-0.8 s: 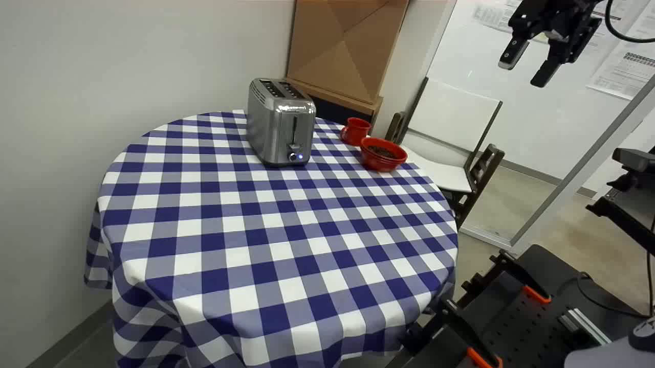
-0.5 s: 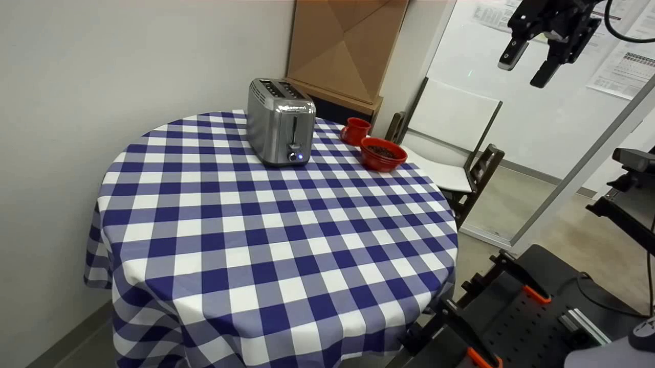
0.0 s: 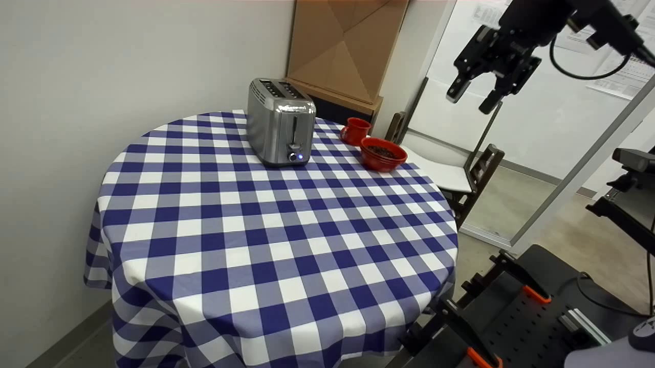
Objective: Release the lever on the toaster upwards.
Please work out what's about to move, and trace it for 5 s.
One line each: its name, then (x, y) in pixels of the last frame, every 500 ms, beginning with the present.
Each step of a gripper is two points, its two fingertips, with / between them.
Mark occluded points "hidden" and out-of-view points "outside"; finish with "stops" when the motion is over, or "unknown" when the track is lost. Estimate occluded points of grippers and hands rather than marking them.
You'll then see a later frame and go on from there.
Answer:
gripper: (481, 111)/(450, 101) (435, 139)/(406, 137) (399, 146)/(372, 147) (368, 154)/(342, 157) (349, 157)/(324, 160) (337, 156)/(311, 158) (330, 155)/(304, 157) (327, 158)/(301, 159) stops

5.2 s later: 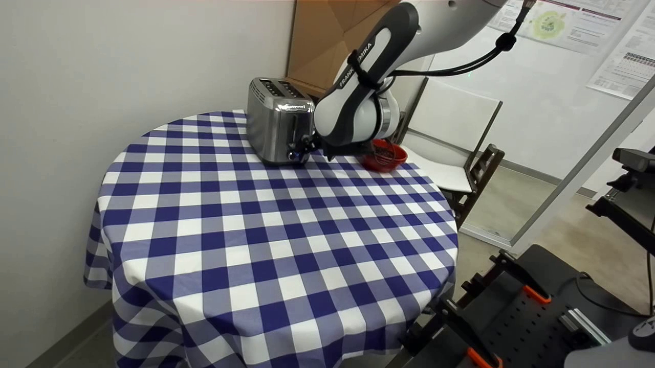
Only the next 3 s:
toaster lever: (294, 146) (294, 146) (294, 146) (293, 141) (296, 124) stops
gripper: (327, 159)/(301, 160) (330, 158)/(305, 160) (328, 159)/(302, 159) (324, 156)/(298, 155) (332, 167)/(303, 163) (328, 155)/(295, 147) (345, 134)/(313, 128)

